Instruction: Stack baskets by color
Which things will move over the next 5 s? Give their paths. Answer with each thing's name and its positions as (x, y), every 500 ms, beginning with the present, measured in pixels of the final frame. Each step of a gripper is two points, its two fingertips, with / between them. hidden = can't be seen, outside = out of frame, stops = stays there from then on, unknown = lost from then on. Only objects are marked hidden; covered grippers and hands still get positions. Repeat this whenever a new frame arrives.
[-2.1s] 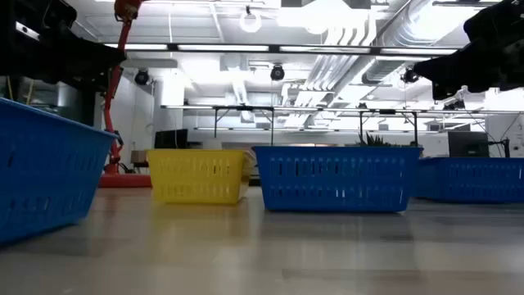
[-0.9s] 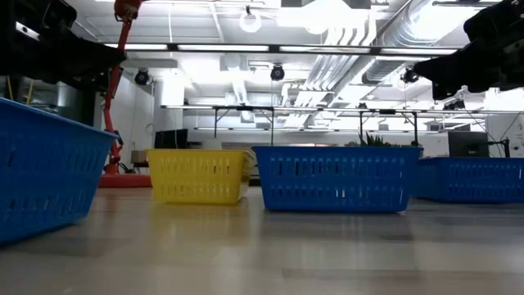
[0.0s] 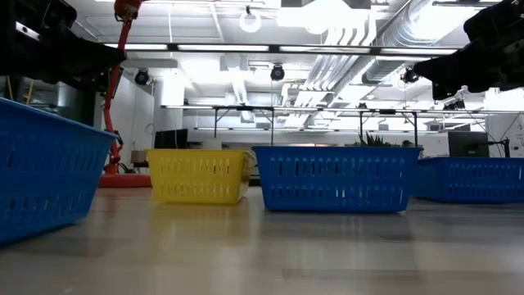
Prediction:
blue plastic basket: (470, 179) (470, 179) (470, 179) (470, 179) (470, 179) (470, 179) (471, 179) (469, 151) (431, 48) (333, 102) (394, 124)
blue plastic basket: (337, 179) (337, 179) (337, 179) (337, 179) (337, 179) (337, 179) (337, 179) (337, 179) (337, 179) (337, 179) (380, 179)
robot's right gripper: (414, 71)/(414, 71) (414, 71)/(414, 71) (426, 9)/(426, 9) outside (400, 70)/(402, 82) (414, 142)/(404, 139) (419, 174)/(406, 171) (409, 145)/(408, 146) (353, 27)/(353, 28) (282, 80)/(282, 80) (321, 101)/(321, 101)

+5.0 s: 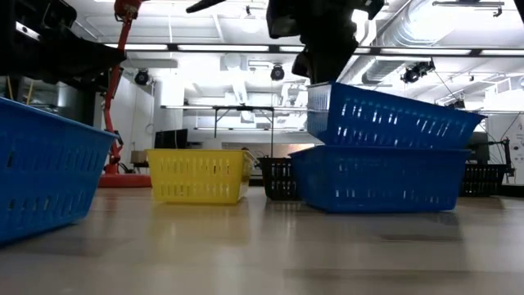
blue plastic basket: (394, 124) (392, 119) (387, 138) (382, 171) (382, 171) (382, 171) (382, 171) (382, 171) (382, 171) (442, 173) (465, 173)
blue plastic basket: (380, 179) (380, 179) (381, 179) (381, 179) (381, 179) (381, 179) (381, 179) (381, 179) (381, 179) (442, 179) (465, 179)
robot's right gripper: (321, 101)/(321, 101) (321, 97)/(321, 97) (319, 95)/(317, 96) (346, 79)/(332, 90) (407, 91)/(399, 105) (379, 86)/(380, 103) (357, 62)/(359, 84) (359, 63)/(355, 79) (415, 164)/(414, 164) (481, 179)/(481, 179) (512, 162)/(512, 162)

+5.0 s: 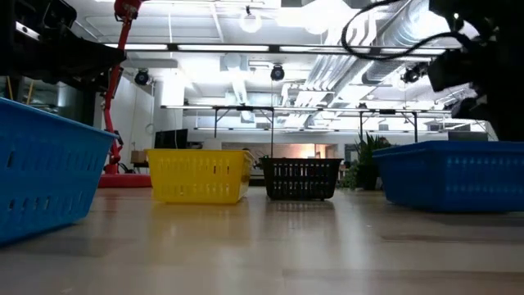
blue plastic basket: (41, 170) (41, 170) (41, 170) (41, 170) (41, 170) (41, 170) (41, 170) (41, 170) (41, 170) (82, 43) (330, 23)
robot's left gripper: (130, 41)/(130, 41) (130, 41)/(130, 41) (135, 43)/(135, 43) (130, 4)/(130, 4) outside outside outside (85, 81)/(40, 60) (61, 163)/(18, 163) (142, 41)/(142, 41) outside
robot's right gripper: (512, 162)/(512, 162) (401, 73)/(401, 73) outside/(318, 7) outside outside outside outside outside outside outside outside

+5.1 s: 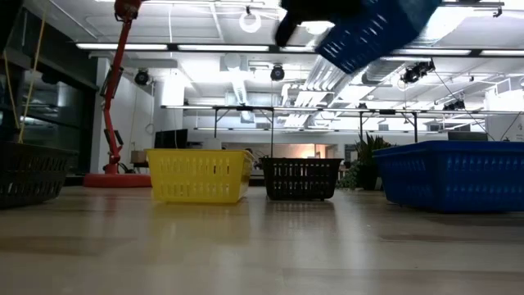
blue plastic basket: (465, 173) (465, 173) (446, 170) (429, 173) stops
blue plastic basket: (465, 179) (465, 179) (447, 177) (429, 179) stops
blue plastic basket: (379, 20) (446, 67) (423, 101) (426, 126) (429, 166) stops
robot's left gripper: (364, 1)/(364, 1) (410, 54)/(410, 54) (387, 85)/(387, 85) (387, 83)/(389, 82) (375, 67)/(389, 52) (292, 11)/outside outside outside outside stops
robot's right gripper: outside outside outside outside outside outside outside outside/(336, 8) (364, 61)/(376, 75) (404, 142)/(424, 138) (403, 165)/(423, 160)

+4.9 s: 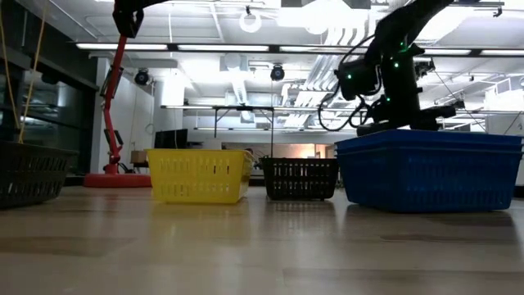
black plastic basket: hidden hidden hidden hidden hidden (359, 91) (317, 119) (318, 140) (318, 147) stops
black plastic basket: (300, 179) (300, 179) (300, 179) (300, 179) (300, 179) (300, 179) (303, 178) (310, 178) (316, 178) stops
robot's right gripper: (402, 164)/(422, 158) (425, 191)/(442, 190) (417, 183)/(433, 183) (426, 178)/(427, 178) (404, 98)/(404, 98) (317, 55)/(317, 55) (284, 118)/(284, 118) (295, 131)/(295, 131) (296, 129)/(314, 134) (313, 102)/(320, 105) (300, 77)/(300, 77)

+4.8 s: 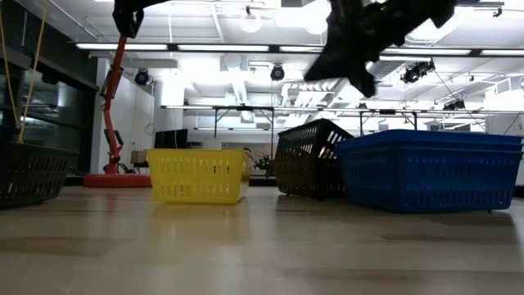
black plastic basket: (318, 149) (318, 149) (318, 158) (319, 167) (319, 174) stops
robot's left gripper: outside outside outside outside outside outside outside (137, 41)/(130, 26) (64, 115)/(41, 108) (54, 156)/(24, 160) (39, 156)/(37, 156)
robot's right gripper: (306, 81)/(307, 83) (293, 110)/(293, 110) (296, 134)/(296, 134) (322, 119)/(322, 119) (370, 166)/(370, 166) (360, 159)/(360, 159) (345, 36)/(345, 36) (346, 15)/(346, 15) (349, 25)/(349, 25) (352, 30)/(352, 30) (353, 32)/(353, 32)

